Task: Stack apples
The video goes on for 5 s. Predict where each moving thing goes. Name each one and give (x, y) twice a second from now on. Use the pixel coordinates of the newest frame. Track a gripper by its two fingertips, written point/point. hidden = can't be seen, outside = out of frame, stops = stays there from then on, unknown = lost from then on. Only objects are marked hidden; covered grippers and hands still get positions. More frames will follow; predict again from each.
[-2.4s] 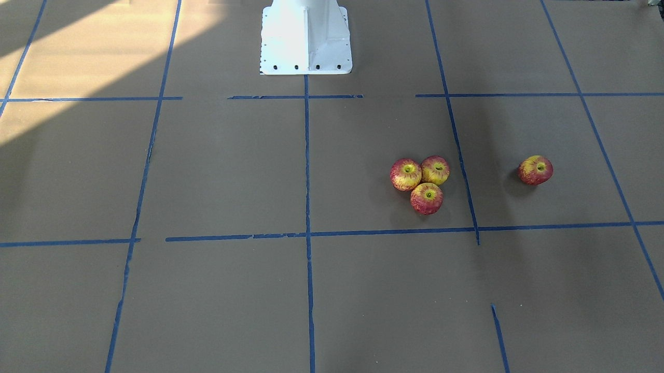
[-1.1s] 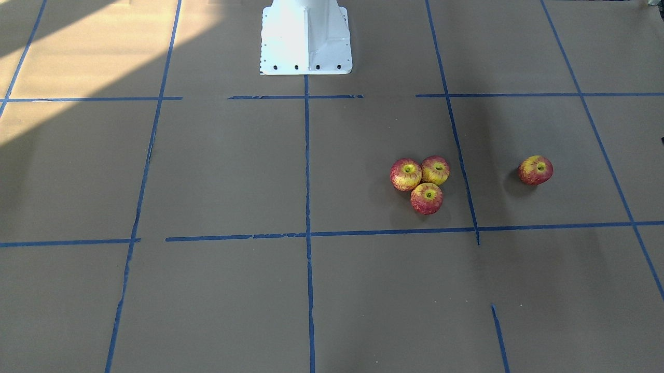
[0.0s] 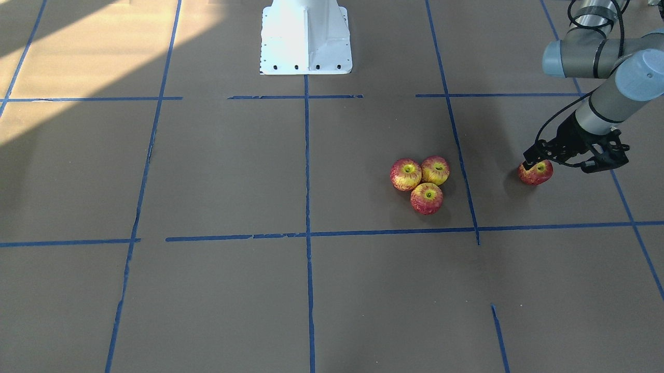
red and yellow apple: (535, 171) (535, 171) (535, 171) (537, 171) (509, 168) (465, 164) (434, 162) (431, 163) stops
robot's left gripper: (557, 162)/(526, 167) (554, 165)/(523, 170) (554, 170)/(523, 176) (553, 173)/(524, 179) (536, 167)/(512, 171) (486, 161)/(465, 170) (444, 164)/(422, 175) (444, 168)/(422, 179) (441, 168)/(419, 178) (444, 165)/(417, 178) (451, 165)/(421, 177)

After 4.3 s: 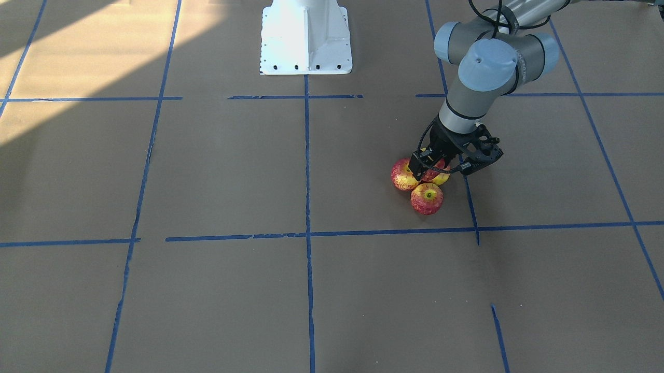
robot's left gripper: (441, 167)/(419, 178) (446, 164)/(416, 177) (482, 169)/(448, 179) (578, 167)/(535, 170) outside/(654, 151) outside outside outside outside outside outside

